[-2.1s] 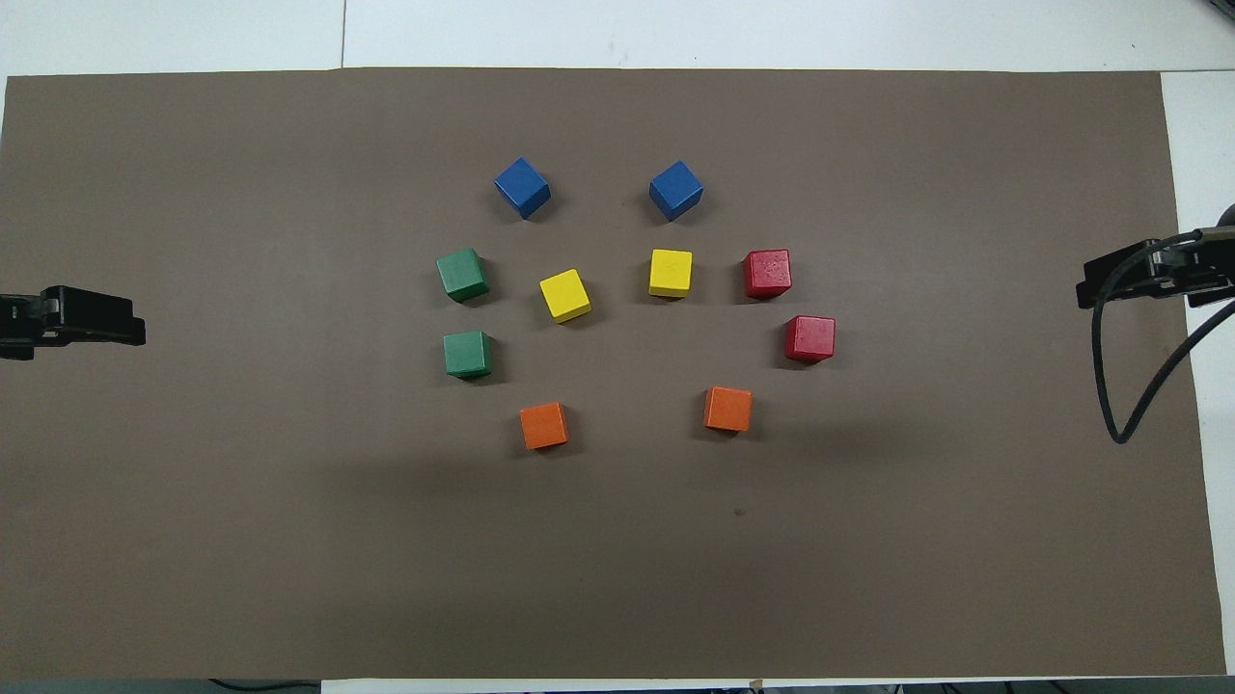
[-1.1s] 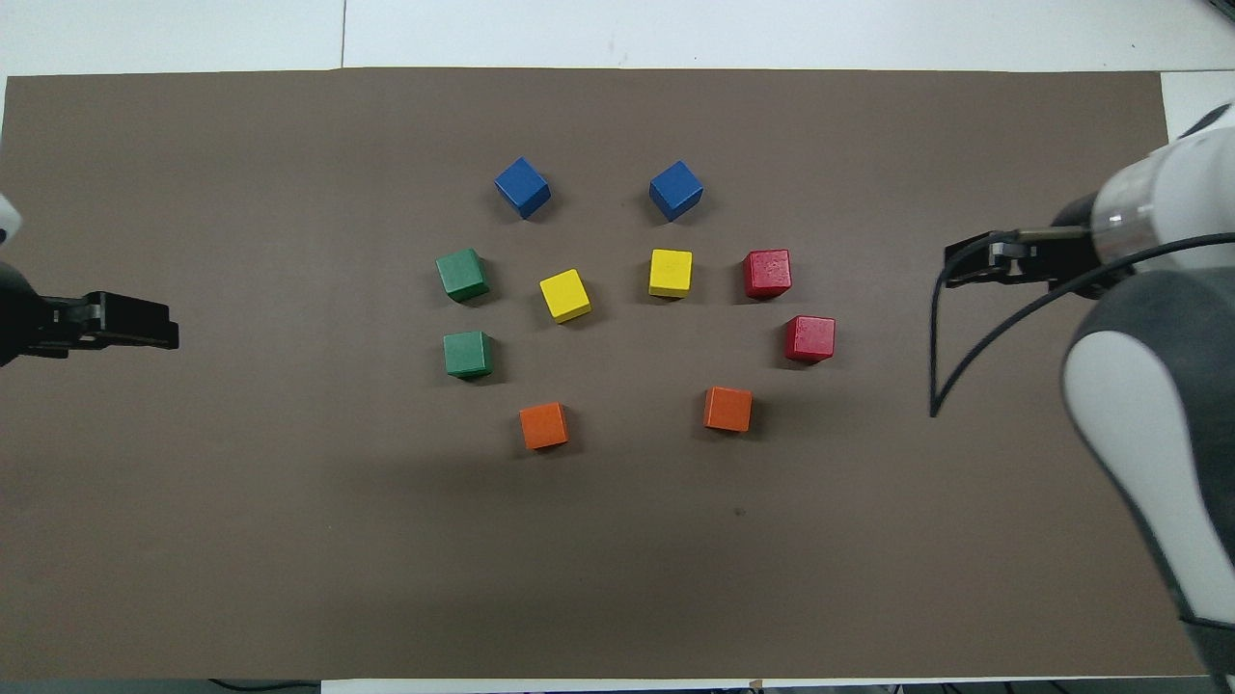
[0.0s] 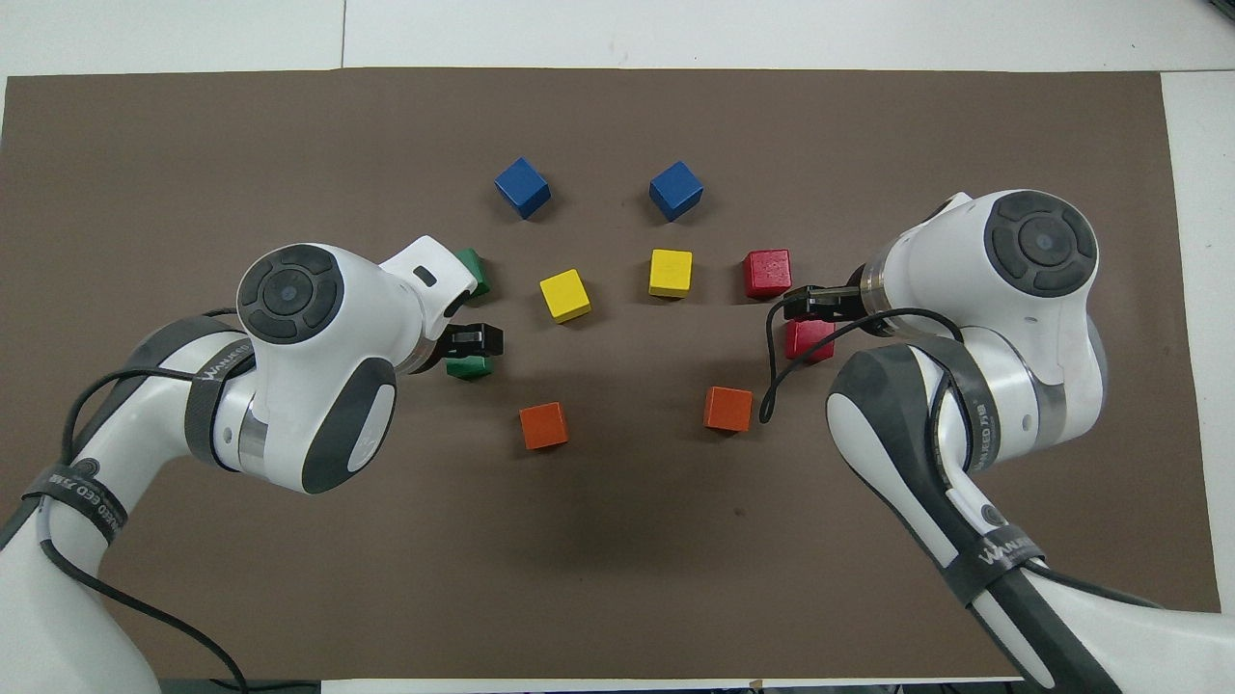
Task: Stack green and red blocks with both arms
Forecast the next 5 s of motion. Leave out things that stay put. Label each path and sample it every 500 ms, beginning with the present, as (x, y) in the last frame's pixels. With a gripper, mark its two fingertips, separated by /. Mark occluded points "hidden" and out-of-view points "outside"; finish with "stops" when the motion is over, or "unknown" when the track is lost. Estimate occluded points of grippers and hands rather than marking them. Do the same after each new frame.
green block: (465, 353) hidden hidden hidden (470, 350) (333, 325) (154, 339) (179, 347) stops
red block: (809, 337) (809, 337) (809, 337) (811, 336) (899, 293) (1014, 289) (999, 288) (985, 293) (982, 293) (982, 293) hidden
robot's left gripper: (481, 343)/(409, 346) (514, 359)/(446, 363) (505, 358)/(438, 360) (506, 355)/(446, 359) (492, 350)/(454, 354) (354, 324)/(311, 329) (161, 344)/(119, 349) (200, 351)/(161, 352) (201, 351)/(161, 350) (181, 336)/(111, 330) (309, 253)/(229, 264)
robot's right gripper: (876, 311)/(801, 310) (865, 324)/(794, 323) (857, 327)/(789, 325) (828, 328)/(782, 327) (916, 280)/(875, 285) (1040, 273)/(1000, 279) (1020, 270)/(981, 277) (1008, 278)/(970, 284) (1008, 279)/(962, 286) (1052, 257)/(980, 266) (893, 245)/(812, 244)

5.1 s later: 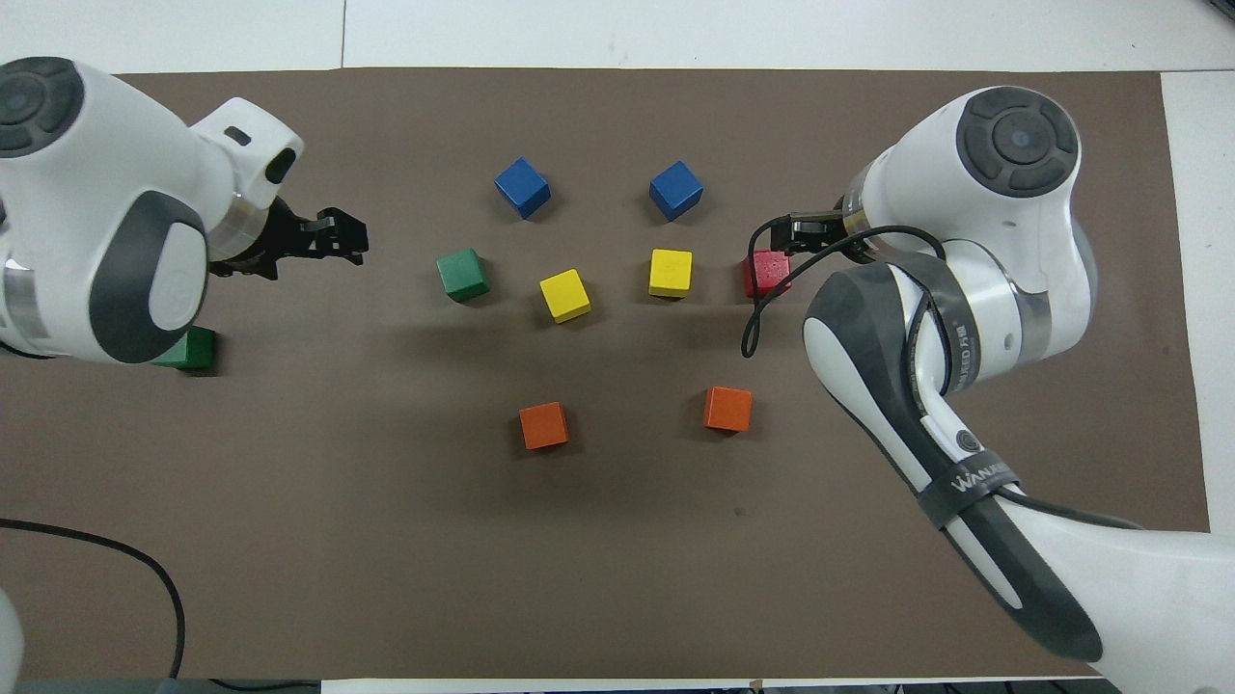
green block: (461, 274) (461, 274) (461, 274) (462, 275) (454, 271) (373, 272) (194, 297) (135, 328) (146, 334) stops
red block: (766, 272) (766, 272) (766, 272) (764, 272) (846, 250) (964, 230) (1012, 249) (1014, 271) (1014, 280) (1012, 287) (1009, 289)
robot's left gripper: (355, 253)/(276, 268) (476, 259)/(409, 285) (486, 246)/(422, 272) (489, 251)/(427, 276) (477, 262)/(442, 275) (400, 248)/(360, 260) (202, 293)/(155, 294) (159, 324)/(117, 322) (165, 327)/(123, 326) (170, 326)/(128, 326) (177, 325)/(136, 324)
robot's right gripper: (870, 246)/(791, 244) (821, 248)/(749, 240) (799, 250)/(731, 242) (792, 262)/(728, 256) (806, 266)/(767, 265) (1024, 219)/(980, 230) (1015, 248)/(974, 259) (1028, 267)/(987, 276) (1027, 279)/(986, 288) (1025, 286)/(985, 295) (1024, 289)/(984, 298)

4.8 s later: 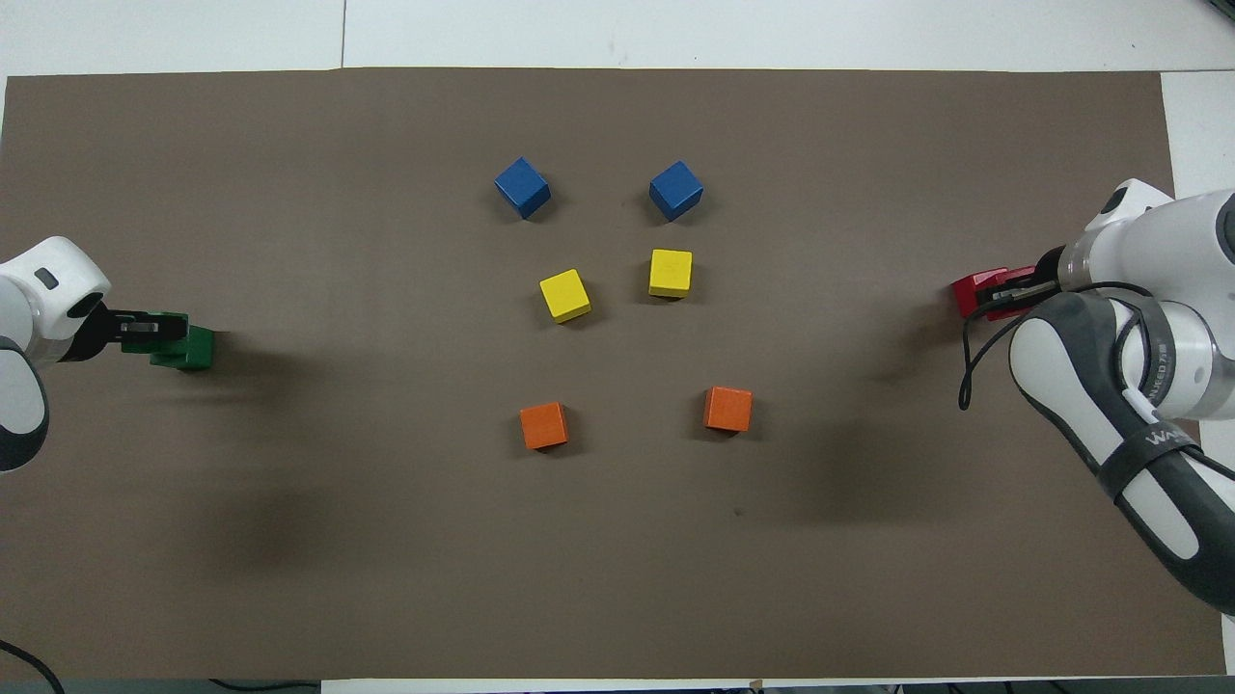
robot's left gripper: (175, 325)/(134, 324) (177, 325)/(136, 324) (190, 331)/(122, 331) (164, 318)/(90, 316) (103, 297)/(17, 291) (100, 306)/outside (84, 321)/outside (82, 326)/outside stops
robot's right gripper: (1024, 289)/(984, 297) (1024, 290)/(984, 299) (1022, 290)/(982, 299) (1022, 285)/(982, 294) (1021, 285)/(981, 294) (1026, 282)/(977, 294) (1044, 273)/(973, 290) (1104, 255)/(1017, 269) (1150, 331)/(1049, 335) (1169, 310)/(1065, 313) (1187, 292)/(1081, 294)

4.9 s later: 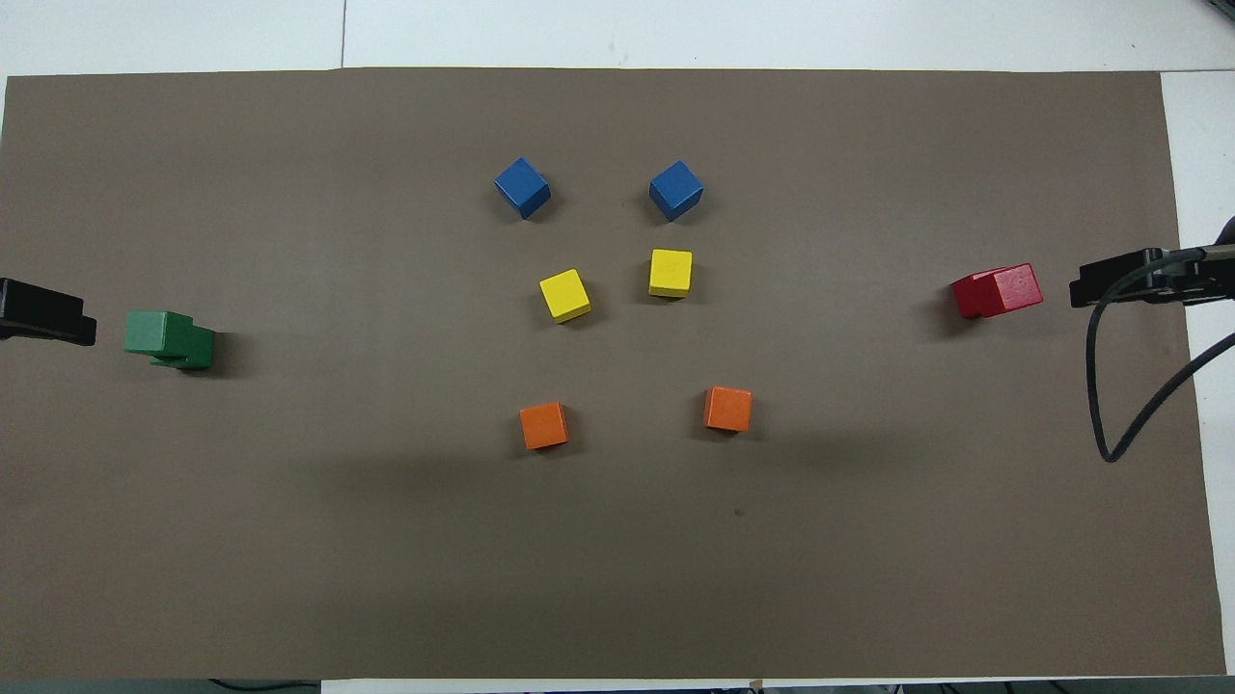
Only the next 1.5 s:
robot's left gripper: (80, 331)/outside (81, 330)/outside (97, 326)/outside (104, 320)/outside

